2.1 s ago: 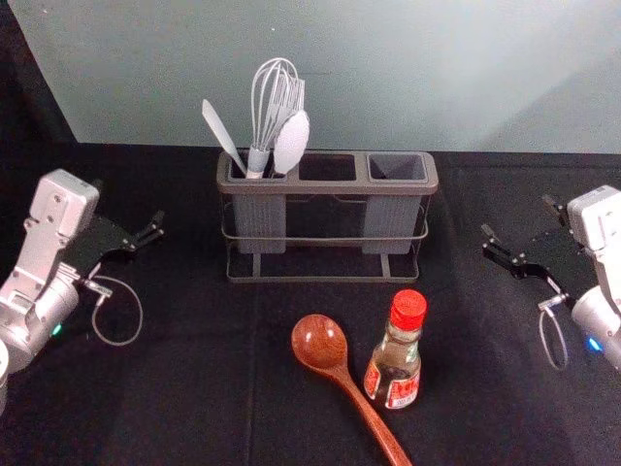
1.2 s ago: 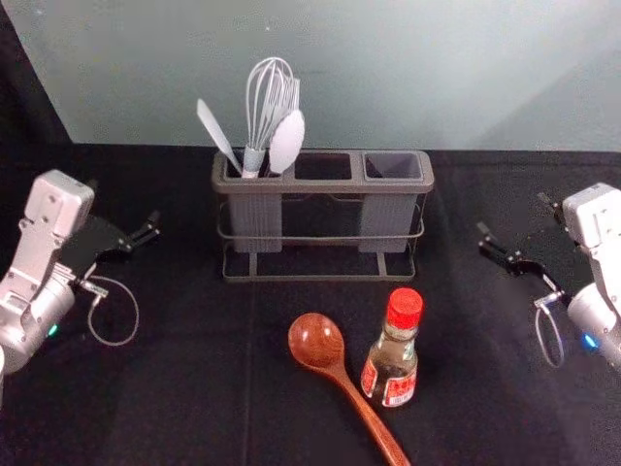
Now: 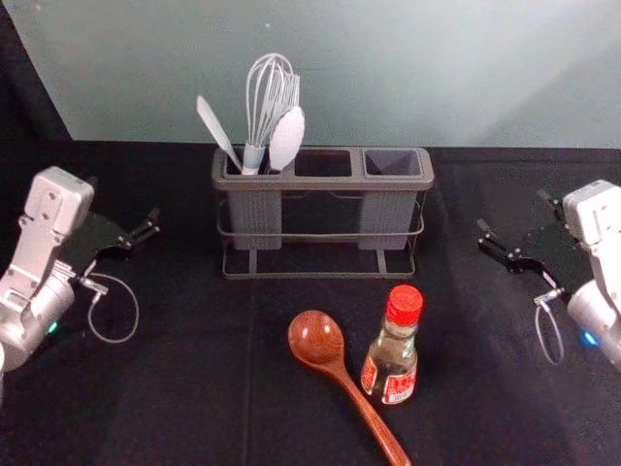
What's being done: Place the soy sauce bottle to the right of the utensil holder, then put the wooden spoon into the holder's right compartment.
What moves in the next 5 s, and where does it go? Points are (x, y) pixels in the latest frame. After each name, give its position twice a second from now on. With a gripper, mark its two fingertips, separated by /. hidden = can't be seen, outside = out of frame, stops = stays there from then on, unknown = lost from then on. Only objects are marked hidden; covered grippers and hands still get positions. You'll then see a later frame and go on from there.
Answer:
robot's right gripper: (485, 238)/(542, 209) (485, 238)/(542, 209) (485, 238)/(542, 209) (485, 238)/(542, 209) (486, 238)/(542, 209) (485, 257)/(543, 225) (479, 281)/(538, 243) (473, 318)/(529, 272) (443, 345)/(493, 293) (389, 339)/(437, 289) (367, 329)/(415, 281)

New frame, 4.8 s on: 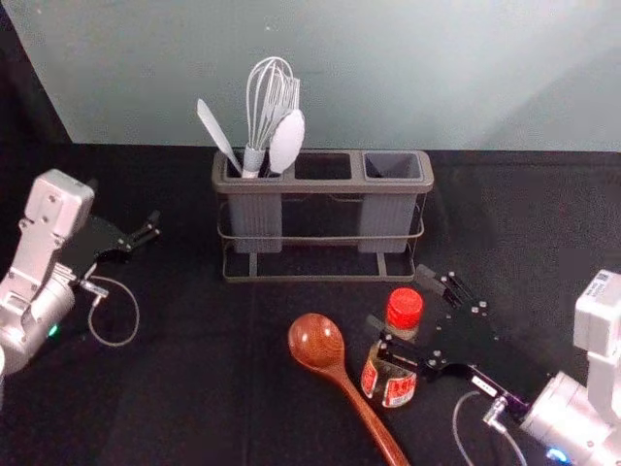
red-capped soy sauce bottle: (393, 354) (393, 354) (393, 354) (403, 345) (445, 302) (478, 262) (470, 235) (462, 216) (455, 209) (450, 210) (449, 215)
robot's right gripper: (371, 332)/(420, 283) (365, 330)/(414, 282) (374, 323)/(407, 291) (386, 310)/(406, 290) (438, 270)/(460, 252) (476, 219)/(498, 205) (471, 189)/(493, 177) (458, 174)/(480, 164) (451, 165)/(472, 156) (450, 170)/(471, 161) (447, 171)/(487, 154)

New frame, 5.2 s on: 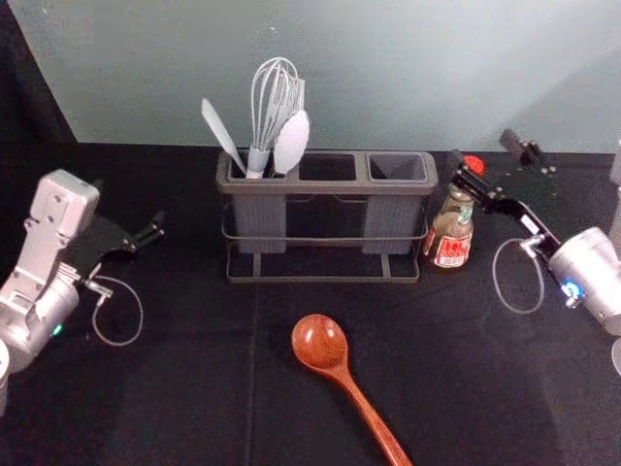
robot's right gripper: (453, 163)/(503, 142) (461, 156)/(518, 132) (450, 175)/(509, 146) (410, 219)/(470, 185) (352, 273)/(411, 236) (326, 295)/(383, 258) (327, 294)/(384, 257) (322, 298)/(378, 260) (302, 331)/(357, 292) (301, 352)/(354, 312) (296, 361)/(347, 324)

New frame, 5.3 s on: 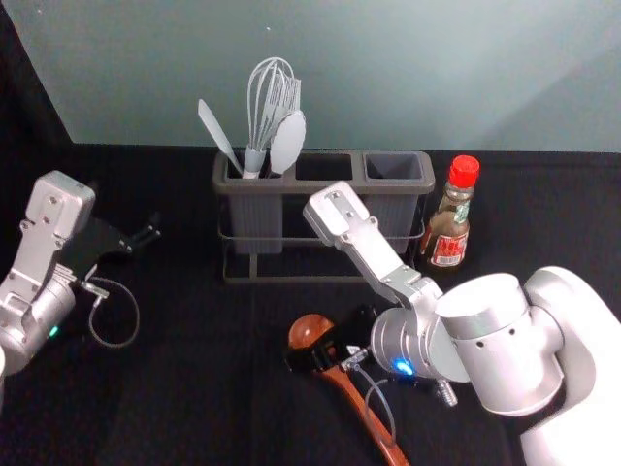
wooden spoon: (343, 379) (343, 379) (343, 379) (346, 376) (362, 363) (377, 349) (392, 330) (405, 288) (413, 252) stops
robot's right gripper: (291, 363)/(341, 326) (291, 368)/(340, 330) (291, 371)/(339, 333) (292, 372)/(341, 335) (295, 369)/(336, 338) (311, 350)/(353, 319) (347, 306)/(395, 273) (360, 255)/(415, 217) (363, 232)/(426, 189) stops

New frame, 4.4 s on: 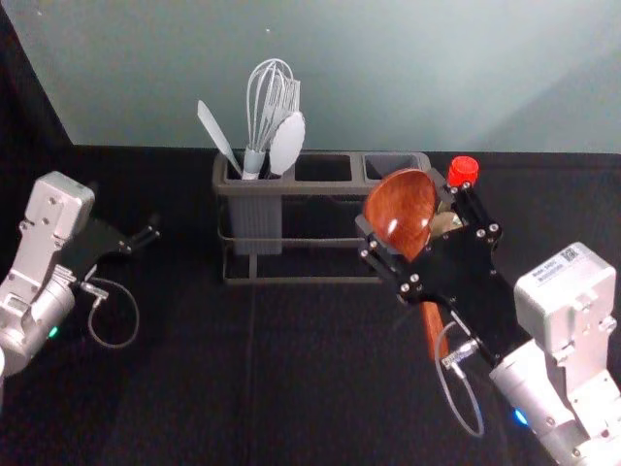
wooden spoon: (412, 249) (412, 249) (415, 233) (416, 172) (409, 84) (402, 39) (399, 35) (396, 55) (400, 87) (401, 108) (400, 122)
robot's right gripper: (366, 229)/(430, 186) (366, 229)/(429, 186) (365, 228)/(429, 185) (376, 144)/(443, 100) (365, 55)/(431, 11) (366, 14)/outside (370, 10)/outside (368, 30)/(429, 4) (371, 61)/(430, 38) (371, 81)/(429, 58) (370, 96)/(427, 73)

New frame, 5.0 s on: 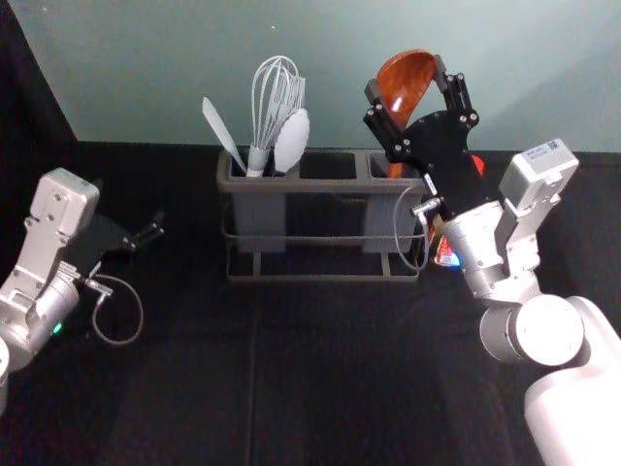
wooden spoon: (400, 122) (401, 135) (401, 145) (401, 155) (403, 166) (405, 177) (406, 183) stops
robot's right gripper: (370, 96)/(427, 73) (374, 110)/(431, 88) (377, 120)/(433, 99) (375, 117)/(444, 92) (411, 75)/(491, 47) (475, 29)/outside (534, 31)/outside (566, 99)/outside (548, 171)/outside (534, 209)/(602, 184) (525, 220)/(591, 195)

